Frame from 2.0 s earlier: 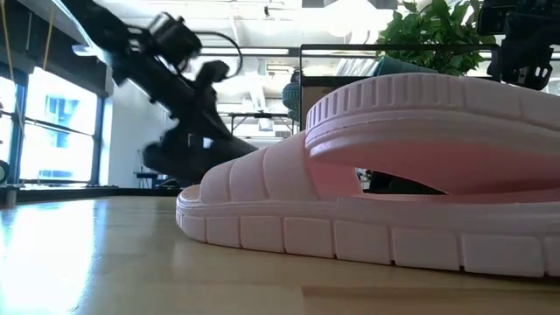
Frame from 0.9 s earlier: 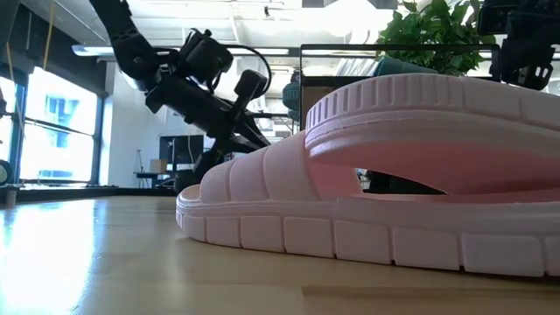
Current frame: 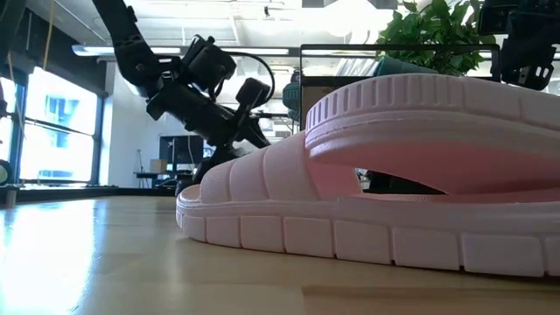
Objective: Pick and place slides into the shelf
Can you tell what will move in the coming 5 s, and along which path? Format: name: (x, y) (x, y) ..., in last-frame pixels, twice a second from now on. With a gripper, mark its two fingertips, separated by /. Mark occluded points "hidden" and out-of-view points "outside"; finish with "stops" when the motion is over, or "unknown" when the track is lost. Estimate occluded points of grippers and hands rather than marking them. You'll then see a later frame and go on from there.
robot's left gripper: (274, 169)/(280, 160) (281, 160)/(290, 140) (274, 169)/(281, 156) (270, 170)/(280, 149) (253, 164)/(264, 145) (222, 147)/(232, 134) (154, 171)/(157, 169) (175, 173)/(171, 174) (185, 193)/(185, 193) (216, 190)/(216, 190) (241, 178)/(241, 178)
robot's right gripper: (496, 83)/(496, 83) (499, 84)/(499, 84) (501, 87)/(501, 87) (504, 90)/(504, 90) (505, 90)/(505, 90) (506, 89)/(506, 89) (496, 93)/(496, 93) (490, 94)/(490, 94) stops

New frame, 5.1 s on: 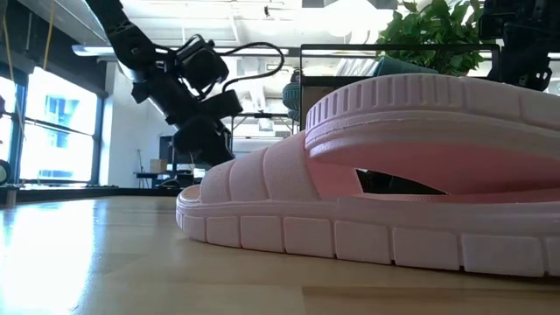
black slide sandal: (385, 178) (387, 178) (387, 178) (390, 178) (395, 178) (401, 178) stops
robot's left gripper: (243, 176)/(243, 176) (243, 188)/(243, 188) (219, 182)/(219, 182) (224, 194)/(224, 194) (256, 184)/(256, 184) (262, 192)/(262, 192) (276, 184)/(276, 184) (276, 184)/(276, 184) (276, 183)/(276, 183) (266, 183)/(266, 183) (216, 121)/(216, 121)
robot's right gripper: (489, 95)/(489, 95) (485, 96)/(485, 96) (487, 95)/(487, 95) (485, 97)/(485, 97) (484, 97)/(484, 97) (513, 128)/(513, 128) (486, 133)/(486, 133) (483, 161)/(483, 161) (492, 176)/(492, 176) (483, 177)/(483, 177) (488, 178)/(488, 178)

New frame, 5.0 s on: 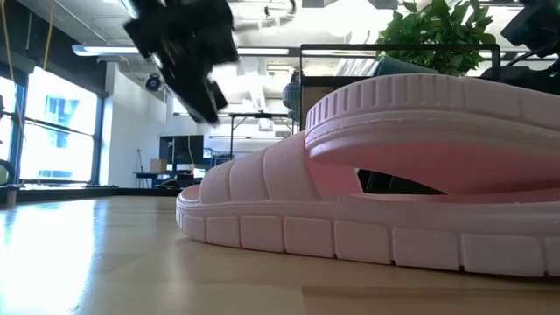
pink slide sandal: (468, 131) (468, 131) (468, 131) (468, 129) (469, 129) (475, 126) (480, 123) (481, 123) (481, 123) (484, 118) (488, 108)
robot's left gripper: (216, 121)/(216, 121) (185, 47)/(185, 47) (229, 114)/(233, 89) (243, 167)/(259, 107) (224, 175)/(234, 116) outside outside (334, 60)/(257, 102) (398, 11)/(313, 72) (422, 86)/(347, 169) (459, 86)/(410, 176)
robot's right gripper: (488, 178)/(488, 178) (502, 174)/(502, 174) (516, 172)/(516, 172) (516, 171)/(516, 171) (518, 170)/(518, 170) (523, 168)/(523, 168) (522, 165)/(523, 165) (515, 161)/(515, 161) (509, 162)/(509, 162) stops

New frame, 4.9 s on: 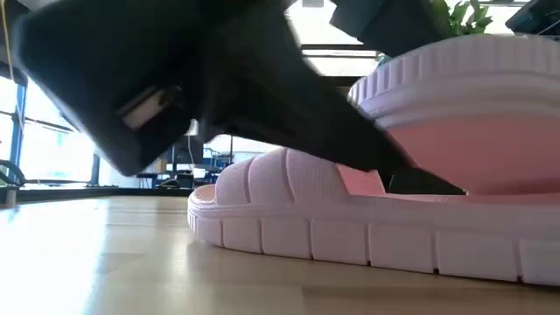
pink slide sandal: (487, 112) (493, 93) (499, 74) hidden hidden hidden hidden hidden (213, 149) (217, 161) (233, 173)
robot's left gripper: (460, 81)/(410, 170) (449, 98)/(430, 139) (470, 34)/(467, 45) outside outside outside outside outside (191, 85)/(194, 84) (187, 147)/(189, 144) (209, 163)/(212, 160)
robot's right gripper: (506, 162)/(506, 163) (504, 163)/(504, 163) (503, 163)/(503, 163) (503, 163)/(503, 163) (506, 163)/(506, 163) (503, 162)/(503, 162) (503, 162)/(503, 162) (502, 162)/(502, 162) (500, 160)/(500, 160) (481, 141)/(481, 141) (493, 150)/(493, 150)

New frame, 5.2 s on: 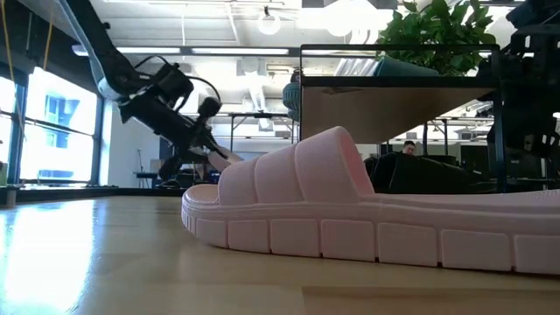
pink slide sandal: (242, 175) (266, 178) (280, 179) hidden hidden hidden hidden hidden hidden hidden hidden
black-framed wooden shelf: (401, 123) (401, 123) (405, 122) (412, 120) stops
robot's left gripper: (226, 164)/(228, 160) (255, 178)/(257, 175) (275, 182)/(277, 178) (277, 186)/(279, 182) (277, 185)/(279, 182) (277, 185)/(279, 182) (277, 186)/(279, 182) stops
robot's right gripper: (494, 150)/(494, 150) (496, 150)/(496, 150) (500, 149)/(500, 149) (497, 151)/(497, 151) (477, 176)/(477, 176) (488, 140)/(488, 140) (528, 57)/(528, 57) outside (542, 12)/(542, 12) (521, 54)/(521, 54) (505, 63)/(505, 63)

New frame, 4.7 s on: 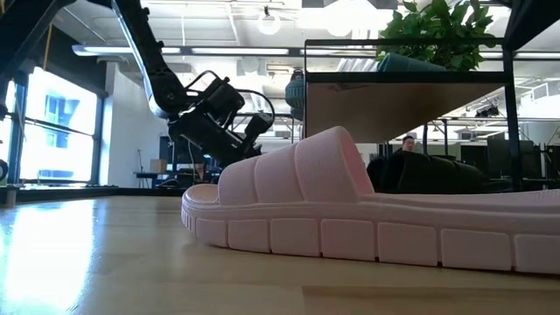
robot's left gripper: (274, 188)/(277, 185) (274, 189)/(276, 186) (285, 179)/(288, 176) (288, 189)/(291, 186) (287, 192)/(295, 182) (284, 194)/(294, 182) (283, 195)/(293, 183) (281, 197)/(291, 184) (281, 198)/(291, 186) (279, 202)/(289, 192) (277, 202)/(288, 192)

